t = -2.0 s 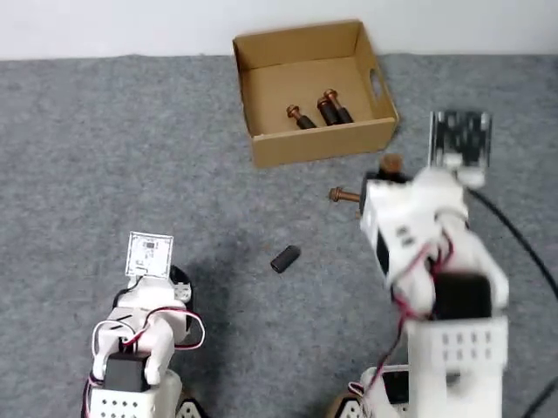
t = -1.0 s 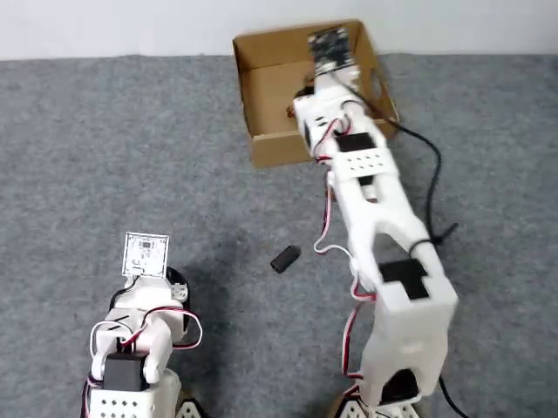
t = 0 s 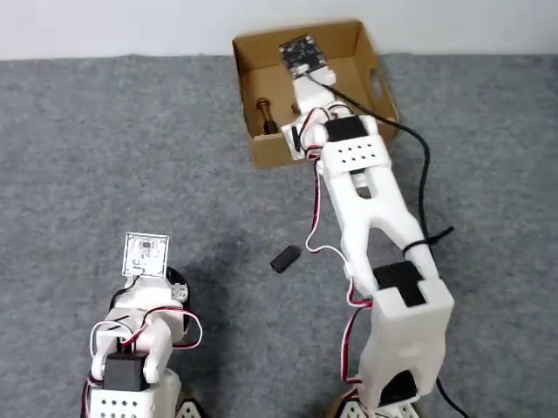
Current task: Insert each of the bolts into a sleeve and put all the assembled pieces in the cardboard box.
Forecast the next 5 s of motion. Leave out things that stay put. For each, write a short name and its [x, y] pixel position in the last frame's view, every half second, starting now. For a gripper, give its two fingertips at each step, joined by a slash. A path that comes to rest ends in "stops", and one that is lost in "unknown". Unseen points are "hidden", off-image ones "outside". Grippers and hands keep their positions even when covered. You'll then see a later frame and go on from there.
copper bolt with black sleeve: [267, 117] [271, 116] [282, 114] stops
black sleeve: [285, 259] [285, 259] [285, 259] [285, 259] hidden [290, 248] [294, 245] [295, 244] [297, 253] [320, 249] hidden
right gripper: [289, 132]/[312, 126] [296, 167]/[320, 165] [276, 222]/[303, 219] [264, 255]/[293, 248] [263, 264]/[289, 255] [279, 254]/[300, 246] [286, 245]/[304, 240] [287, 242]/[304, 238] [288, 249]/[305, 245] [313, 242]/[331, 240] [356, 246]/[374, 246]

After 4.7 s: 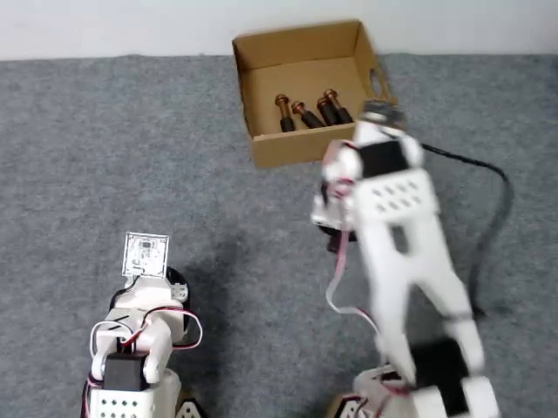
black sleeve: [336, 242] hidden hidden [415, 272] stops
copper bolt: hidden [357, 198] [357, 198] [357, 198] [357, 198] [357, 198] [356, 191] [349, 187] [342, 187] [339, 190] [336, 194]
left gripper: [165, 270]/[172, 270] [159, 256]/[166, 256] [198, 232]/[206, 231] [267, 201]/[277, 198] [310, 198]/[326, 189] [336, 199]/[355, 185] [336, 193]/[352, 179] [331, 187]/[342, 175] [325, 185]/[336, 174] [318, 184]/[331, 175] [311, 184]/[327, 177]
right gripper: [329, 233]/[347, 233] [374, 254]/[391, 255] [396, 263]/[413, 266] [402, 264]/[421, 270] stops

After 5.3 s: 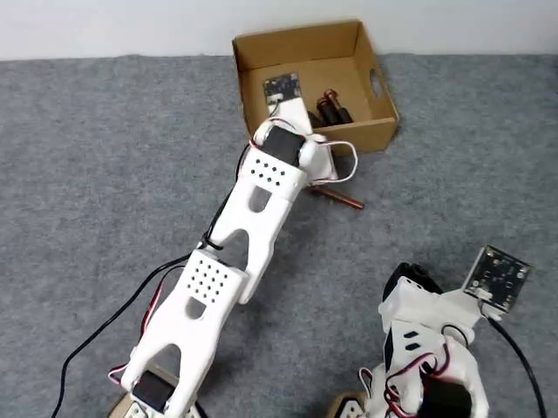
black sleeve: [415, 272] [415, 272] [415, 272] [415, 272] [415, 272] [415, 272] [415, 272] [415, 272] [393, 274] [356, 279] [319, 284]
copper bolt: [335, 196] [329, 197] [323, 198] [317, 199] [317, 199] [301, 205] [280, 206] [264, 220] [251, 227] [240, 224] [229, 221]
left gripper: [307, 184]/[324, 178] [310, 192]/[331, 183] [308, 197]/[331, 187] [301, 196]/[329, 184] [295, 204]/[339, 192] [287, 204]/[308, 196] [272, 201]/[286, 199] [259, 211]/[271, 212] [244, 216]/[258, 218] [228, 212]/[245, 213] [212, 207]/[232, 209]
right gripper: [404, 266]/[422, 272] [404, 266]/[422, 272] [404, 266]/[422, 272] [404, 266]/[422, 272] [404, 266]/[422, 272] [404, 266]/[422, 272] [404, 266]/[422, 272] [404, 266]/[422, 272] [381, 270]/[400, 273] [344, 277]/[363, 274] [306, 284]/[327, 276]

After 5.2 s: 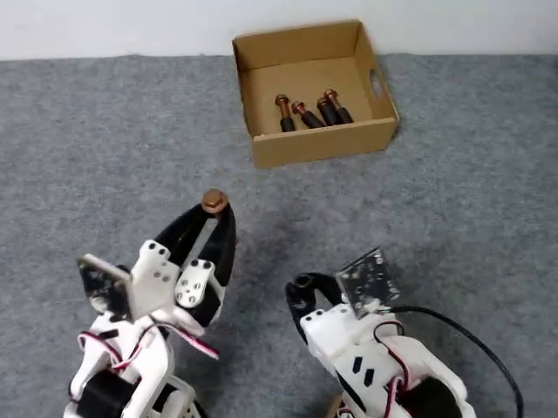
black sleeve: [304, 286] [291, 285] [277, 284] [275, 283] [272, 287] [309, 263] [357, 236] [359, 199] [337, 148] [316, 98] [316, 108]
copper bolt: [225, 219] [237, 232] [250, 245] [264, 265] [268, 280] [309, 257] [358, 229] [359, 192] [337, 142] [316, 91] [314, 102]
left gripper: [206, 206]/[227, 207] [218, 217]/[239, 220] [230, 229]/[252, 232] [248, 253]/[271, 258] [249, 261]/[280, 276] [207, 235]/[227, 246] [164, 226]/[172, 229] [154, 241]/[161, 242] [156, 257]/[163, 257] [158, 273]/[165, 272] [152, 273]/[158, 273]
right gripper: [291, 286]/[312, 277] [277, 285]/[296, 273] [263, 284]/[280, 269] [261, 282]/[279, 263] [257, 283]/[274, 265] [297, 255]/[317, 244] [343, 224]/[366, 223] [345, 188]/[366, 188] [326, 140]/[345, 139] [308, 93]/[323, 91] [311, 106]/[330, 101]

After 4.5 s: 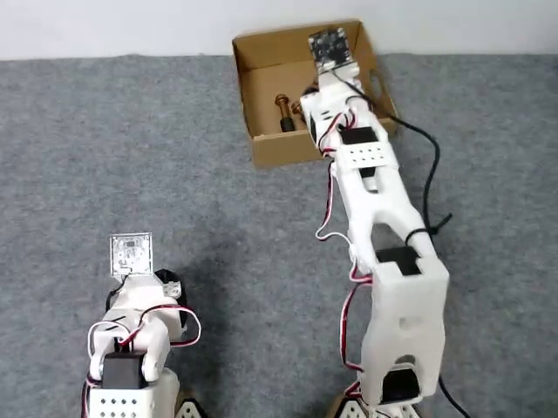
copper bolt with black sleeve: [285, 114] [277, 116] [270, 117] stops
copper bolt with black sleeve: [308, 116] [300, 122] [294, 126] stops
black sleeve: [316, 98] [316, 108] [316, 117] stops
copper bolt: [316, 91] [314, 102] [312, 110] stops
left gripper: [158, 273]/[165, 272] [152, 273]/[158, 273] [147, 274]/[154, 274] [147, 278]/[154, 278] stops
right gripper: [308, 93]/[323, 91] [311, 106]/[330, 101] [317, 121]/[338, 115] [330, 148]/[353, 144] [344, 175]/[369, 172] [362, 246]/[380, 245] [359, 286]/[371, 286] [360, 304]/[369, 303] [371, 305]/[380, 305] stops

